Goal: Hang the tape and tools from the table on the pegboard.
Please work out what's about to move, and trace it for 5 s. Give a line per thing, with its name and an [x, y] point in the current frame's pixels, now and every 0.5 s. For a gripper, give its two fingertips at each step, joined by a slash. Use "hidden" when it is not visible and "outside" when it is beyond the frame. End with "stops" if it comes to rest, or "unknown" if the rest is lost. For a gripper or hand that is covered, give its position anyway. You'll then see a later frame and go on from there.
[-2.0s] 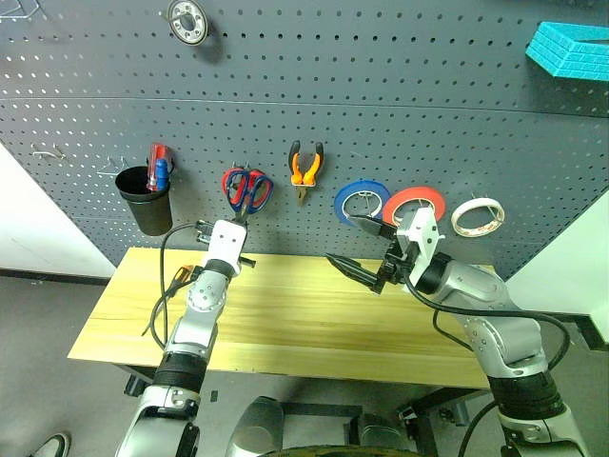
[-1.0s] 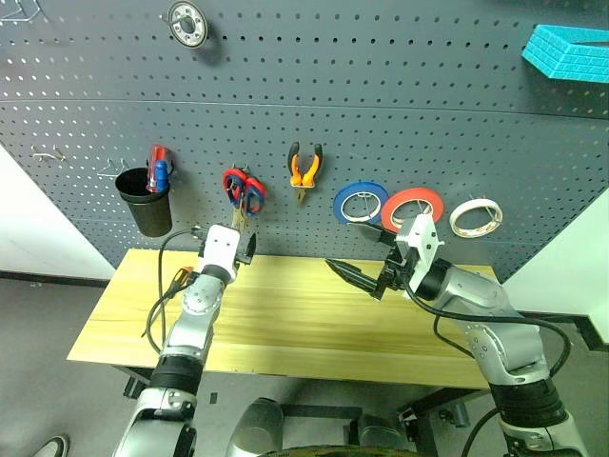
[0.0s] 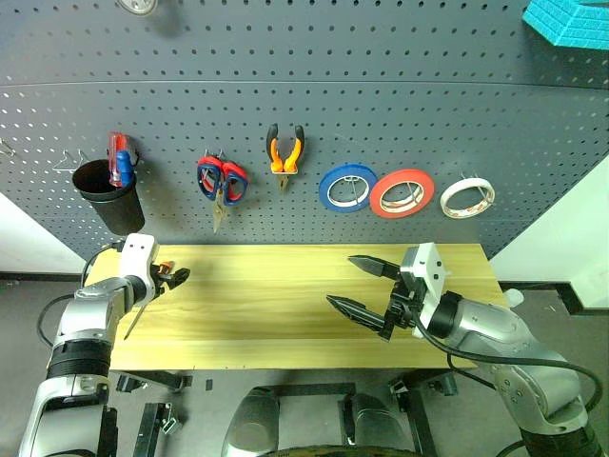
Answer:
blue-handled scissors: [221, 189] [216, 182] [215, 176] [210, 171] [202, 166] [192, 165] [182, 168] [181, 168] [210, 170] [252, 183] [278, 188]
orange and black screwdriver: [150, 295] [147, 290] [145, 284] [142, 280] [136, 279] [132, 282] [138, 285] [158, 292] [168, 283] [168, 240] [137, 153]
left gripper: [141, 269]/[189, 271] [114, 279]/[163, 281] [109, 276]/[155, 277] [115, 271]/[156, 269] [122, 271]/[158, 269] [127, 269]/[160, 268] [136, 270]/[155, 269] [159, 276]/[171, 276] [170, 267]/[182, 268] [163, 227]/[178, 231] [126, 140]/[147, 144]
right gripper: [347, 258]/[325, 296] [346, 265]/[327, 305] [349, 278]/[331, 320] [358, 290]/[341, 333] [375, 300]/[358, 345] [390, 313]/[373, 360] [392, 313]/[374, 360] [378, 295]/[360, 339] [364, 265]/[343, 302] [358, 240]/[336, 273] [355, 230]/[332, 261]

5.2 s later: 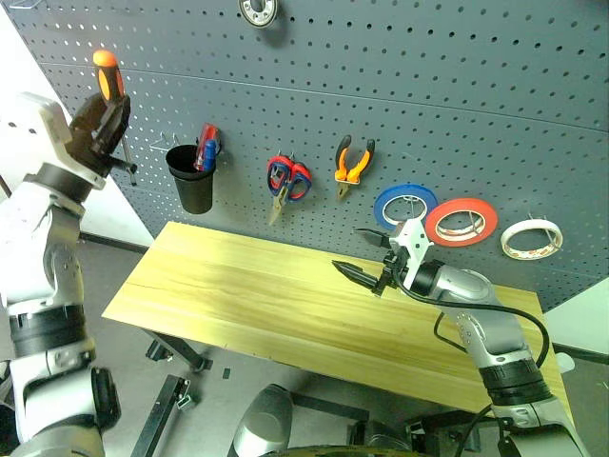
blue-handled scissors: [285, 188] [279, 189] [255, 192] [243, 194] stops
orange and black screwdriver: [116, 106] [128, 70] [157, 82] [150, 89] [138, 74] [130, 69] [129, 84] [136, 110] [143, 151] [144, 168] [144, 169]
left gripper: [103, 93]/[128, 96] [113, 55]/[137, 58] [145, 66]/[167, 67] [138, 74]/[159, 76] [125, 59]/[148, 62] [117, 52]/[142, 55] [116, 69]/[140, 71] [125, 98]/[147, 101] [121, 127]/[156, 131] [116, 95]/[161, 111] [170, 116]/[205, 143]
right gripper: [354, 229]/[331, 261] [354, 231]/[330, 260] [360, 233]/[335, 262] [360, 231]/[335, 260] [354, 221]/[330, 253] [346, 205]/[324, 241] [344, 201]/[321, 238] [343, 199]/[318, 237] [343, 197]/[318, 235] [343, 195]/[318, 234] [345, 203]/[321, 242]

